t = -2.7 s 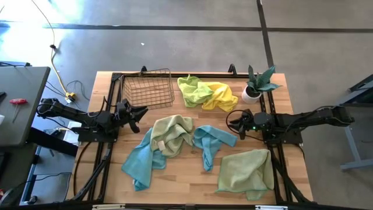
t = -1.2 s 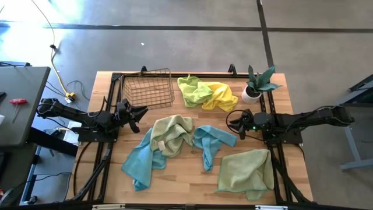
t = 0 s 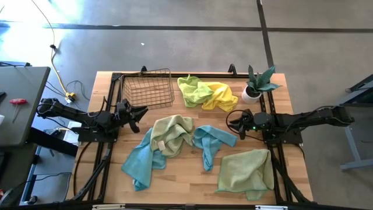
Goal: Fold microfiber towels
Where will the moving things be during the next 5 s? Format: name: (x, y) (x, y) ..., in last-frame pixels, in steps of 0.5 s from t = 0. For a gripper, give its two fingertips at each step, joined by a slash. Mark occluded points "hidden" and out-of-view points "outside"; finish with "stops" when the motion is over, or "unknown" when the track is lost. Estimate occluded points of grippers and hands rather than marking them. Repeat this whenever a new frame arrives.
blue microfiber towel with tag: (144, 160) (144, 160) (144, 160) (144, 160) (144, 160) (141, 163) (126, 181) (119, 184) (118, 183) stops
pale green towel with tag: (171, 135) (171, 135) (171, 135) (171, 135) (171, 135) (170, 139) (163, 160) (148, 167) (139, 167) (137, 159) (136, 157)
robot's left gripper: (148, 107)/(148, 110) (148, 109)/(149, 112) (145, 106)/(146, 109) (158, 107)/(159, 110) (175, 122)/(176, 125) (173, 135)/(174, 137) (159, 160)/(159, 162) (143, 166)/(145, 168) (135, 163)/(137, 164) (138, 155)/(140, 156) (149, 154)/(151, 156)
robot's right gripper: (228, 125)/(230, 122) (228, 124)/(229, 122) (229, 115)/(231, 114) (231, 103)/(232, 100) (226, 101)/(228, 98) (218, 110)/(220, 107) (213, 119)/(214, 115) (211, 121)/(212, 117) (212, 116)/(213, 112) (206, 114)/(207, 110) (213, 128)/(214, 124)

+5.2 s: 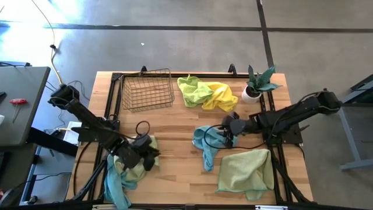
robot's left gripper: (160, 151)/(161, 154) (181, 139)/(182, 143) (192, 131)/(195, 137) (194, 127)/(197, 132) (196, 131)/(198, 134) (197, 135)/(197, 135) (197, 136)/(197, 137) (197, 138)/(198, 138) (197, 138)/(198, 139) (198, 142)/(198, 142) (198, 143)/(198, 143)
robot's right gripper: (217, 134)/(219, 130) (222, 144)/(223, 140) (220, 144)/(221, 135) (224, 141)/(227, 132) (225, 147)/(227, 138) (225, 149)/(227, 139) (225, 150)/(227, 141) (229, 145)/(231, 136) (231, 145)/(233, 138) (231, 142)/(232, 140) (230, 145)/(232, 137)

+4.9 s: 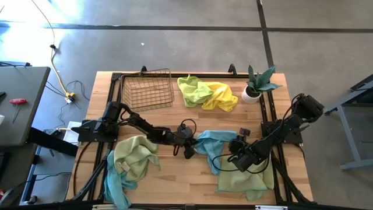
light blue microfiber towel: (215, 147) (215, 148) (215, 148) (215, 149) (215, 149) (214, 150) (214, 150) (213, 148) (208, 137) (204, 125) (201, 114)
robot's left gripper: (198, 142)/(198, 142) (198, 145)/(198, 145) (198, 147)/(198, 147) (198, 148)/(198, 148) (198, 147)/(198, 147) (200, 143)/(200, 143) (200, 149)/(200, 149) (196, 149)/(196, 149) (188, 127)/(188, 127) (184, 114)/(184, 114) (180, 102)/(180, 102)
robot's right gripper: (231, 145)/(232, 139) (231, 140)/(233, 134) (231, 141)/(232, 137) (232, 141)/(232, 141) (232, 141)/(232, 141) (231, 141)/(231, 141) (224, 139)/(224, 139) (229, 135)/(229, 135) (228, 123)/(228, 123) (227, 111)/(227, 111) (225, 103)/(225, 103)

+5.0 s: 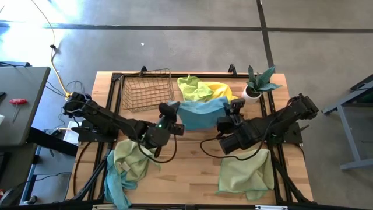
light blue microfiber towel: (201, 114) (200, 104) (202, 90) (200, 94) (197, 96) (197, 107) (191, 114) (187, 117) stops
robot's left gripper: (180, 102)/(180, 102) (173, 86)/(173, 86) (177, 76)/(177, 76) (175, 74)/(175, 74) (174, 77)/(174, 77) (182, 93)/(182, 93) (182, 96)/(182, 96) (184, 98)/(184, 98) stops
robot's right gripper: (225, 103)/(225, 103) (229, 87)/(229, 87) (231, 75)/(231, 75) (224, 79)/(224, 79) (218, 91)/(218, 91) (223, 101)/(223, 101) (224, 102)/(224, 102) (216, 118)/(216, 114) (202, 124)/(203, 119) (194, 120)/(194, 115) (191, 116)/(191, 111)

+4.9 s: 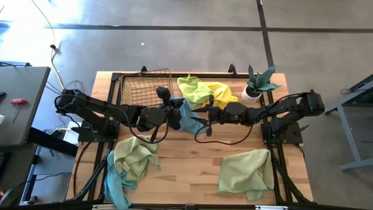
light blue microfiber towel: (187, 117) (187, 117) (186, 118) (186, 118) (187, 120) (188, 121) (189, 122) (196, 128) (199, 128) (197, 116) (197, 104)
robot's left gripper: (185, 99)/(185, 99) (185, 100)/(185, 100) (185, 101)/(185, 101) (185, 101)/(185, 101) (184, 100)/(184, 100) (184, 100)/(184, 100) (182, 119)/(182, 119) (184, 140)/(184, 140) (176, 123)/(176, 123) (173, 105)/(173, 105) (171, 90)/(171, 90)
robot's right gripper: (191, 117)/(191, 111) (186, 115)/(186, 109) (187, 127)/(186, 122) (190, 135)/(189, 130) (187, 135)/(187, 133) (188, 134)/(188, 134) (206, 132)/(206, 132) (220, 132)/(220, 132) (228, 116)/(228, 116) (228, 98)/(228, 98) (228, 81)/(228, 81)

